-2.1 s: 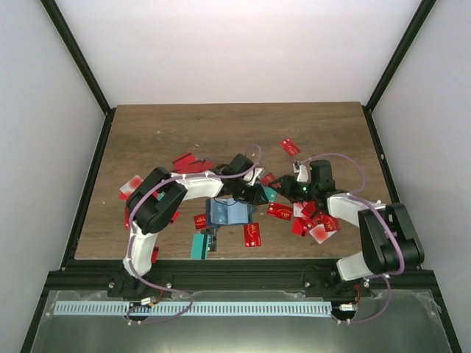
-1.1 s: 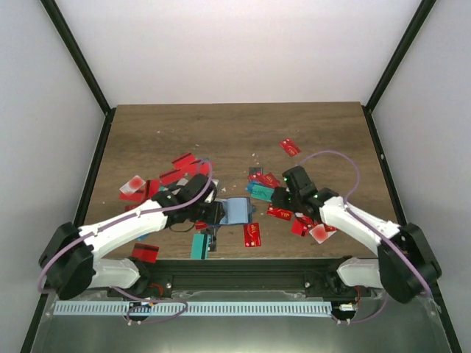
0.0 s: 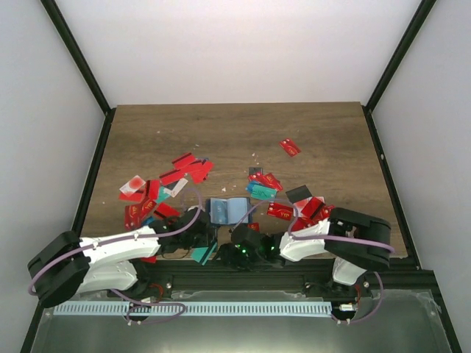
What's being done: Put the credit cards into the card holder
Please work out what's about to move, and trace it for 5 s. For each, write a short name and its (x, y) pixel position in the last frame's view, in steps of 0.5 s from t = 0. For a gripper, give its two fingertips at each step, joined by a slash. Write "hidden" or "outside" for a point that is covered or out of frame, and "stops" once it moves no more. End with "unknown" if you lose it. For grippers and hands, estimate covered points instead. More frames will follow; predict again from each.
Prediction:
teal card with black stripe: (204, 252) (203, 251) (206, 248) (212, 246) (224, 242) (238, 215) (247, 197) (247, 196) (237, 195) (218, 195) (221, 198)
robot's left gripper: (202, 238)/(212, 237) (191, 243)/(202, 242) (198, 248)/(209, 246) (199, 254)/(208, 252) (198, 231)/(209, 230) (218, 195)/(228, 197) (235, 190)/(239, 194) (240, 196)/(241, 197) (237, 196)/(237, 196) (212, 196)/(212, 196) (216, 198)/(216, 198)
robot's right gripper: (212, 262)/(225, 265) (203, 259)/(214, 266) (199, 259)/(207, 265) (204, 259)/(204, 259) (222, 249)/(222, 249) (247, 204)/(247, 204) (244, 210)/(244, 210) (245, 210)/(245, 210) (243, 207)/(245, 203) (242, 205)/(255, 202) (250, 208)/(256, 206)

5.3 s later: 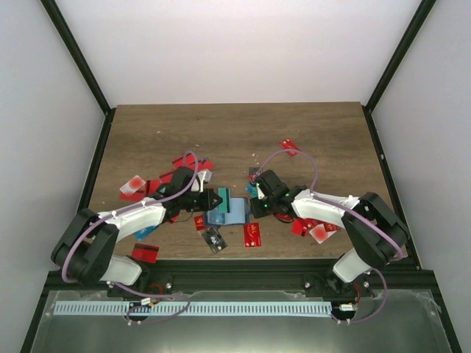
teal card with black stripe: (224, 200) (222, 200) (221, 201) (224, 209) (226, 211) (228, 213) (230, 218) (232, 217) (230, 218) (226, 220) (223, 222)
blue card holder: (226, 211) (224, 212) (222, 213) (221, 216) (221, 216) (222, 218) (224, 222) (225, 223) (224, 223) (220, 223) (216, 224)
robot's left gripper: (222, 200)/(222, 200) (219, 200)/(219, 200) (219, 202)/(219, 202) (223, 209)/(223, 209) (225, 211)/(225, 211) (227, 214)/(227, 214) (228, 220)/(229, 220) (231, 219)/(235, 219) (224, 221)/(238, 220) (214, 223)/(236, 223) (219, 218)/(220, 218)
robot's right gripper: (253, 207)/(254, 207) (253, 209)/(253, 209) (253, 211)/(254, 211) (252, 210)/(252, 210) (251, 210)/(251, 209) (251, 208)/(251, 207) (250, 205)/(251, 205) (250, 205)/(251, 204) (250, 207)/(253, 206) (247, 208)/(259, 206) (234, 213)/(242, 212)

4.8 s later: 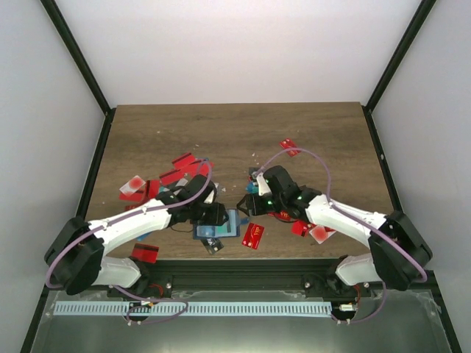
red VIP card: (253, 235) (253, 235) (253, 235) (253, 235) (253, 235) (253, 235) (253, 235) (253, 235) (253, 235) (253, 237) (248, 245)
robot's left gripper: (217, 218)/(228, 218) (217, 219)/(217, 219) (217, 223)/(217, 223) (221, 222)/(221, 222) (221, 222)/(221, 222) (218, 219)/(218, 219) (205, 218)/(206, 218) (201, 222)/(201, 222) (211, 236)/(212, 236) (222, 245)/(223, 245) (222, 243)/(223, 244)
robot's right gripper: (238, 207)/(248, 205) (231, 218)/(238, 219) (230, 220)/(238, 221) (231, 223)/(238, 224) (227, 222)/(235, 223) (218, 222)/(226, 223) (204, 227)/(212, 226) (202, 225)/(211, 224) (240, 226)/(252, 224) (245, 223)/(256, 220) (241, 240)/(251, 237)

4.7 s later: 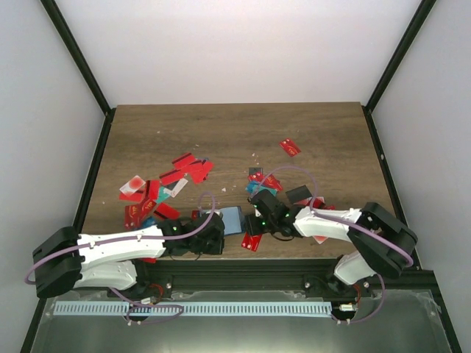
red VIP card: (252, 238) (244, 251) (243, 253) (244, 253) (246, 253) (252, 240) (252, 207) (248, 209) (243, 213) (226, 213) (211, 213)
robot's left gripper: (222, 244)/(223, 244) (222, 243)/(223, 243) (227, 247)/(228, 247) (232, 252)/(233, 252) (239, 256)/(240, 256) (232, 244)/(235, 244) (217, 208)/(224, 210) (234, 211)/(237, 215) (239, 215)/(239, 215) (228, 208)/(228, 208) (208, 215)/(208, 215)
robot's right gripper: (243, 226)/(253, 224) (240, 243)/(250, 240) (253, 253)/(263, 254) (249, 260)/(258, 264) (242, 260)/(247, 263) (248, 251)/(248, 251) (249, 217)/(249, 217) (244, 222)/(244, 222) (243, 223)/(243, 223) (239, 211)/(244, 205) (237, 218)/(244, 216)

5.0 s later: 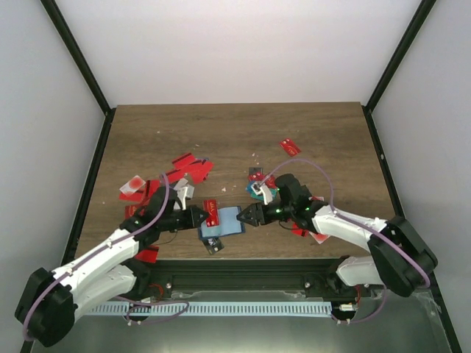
red VIP card: (211, 213) (213, 216) (214, 217) (214, 218) (215, 219) (215, 220) (216, 223) (218, 225) (222, 224) (225, 223) (228, 223)
robot's left gripper: (208, 215)/(208, 215) (209, 220)/(209, 220) (211, 218)/(211, 218) (211, 220)/(211, 220) (212, 221)/(212, 221) (212, 222)/(212, 222) (213, 225)/(213, 225) (215, 226)/(215, 226) (218, 225)/(218, 225) (222, 225)/(222, 225) (223, 225)/(226, 223)
robot's right gripper: (237, 217)/(244, 215) (233, 218)/(239, 217) (239, 217)/(242, 217) (244, 222)/(245, 222) (242, 224)/(242, 224) stops

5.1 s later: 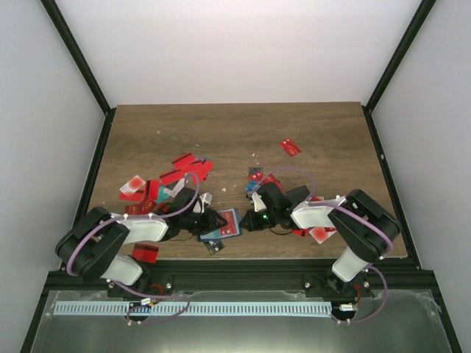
red VIP card: (227, 223) (218, 224) (218, 224) (218, 224) (218, 224) (220, 222) (227, 219) hidden (210, 224) stops
robot's left gripper: (222, 225)/(227, 223) (209, 228)/(221, 224) (209, 224)/(210, 224) (210, 226)/(210, 226) (211, 226)/(211, 226) (213, 226)/(213, 226) (224, 219)/(224, 219) (206, 216)/(210, 216) (195, 219)/(201, 218) (194, 197)/(204, 196) (238, 183)/(244, 184)
robot's right gripper: (240, 225)/(240, 225) (242, 225)/(242, 225) (231, 223)/(236, 222) (227, 224)/(232, 224) (223, 224)/(228, 224) (219, 226)/(224, 226) (225, 223)/(230, 223) (210, 223)/(216, 222) (200, 230)/(206, 228) (228, 186)/(238, 186) (272, 190)/(282, 194)

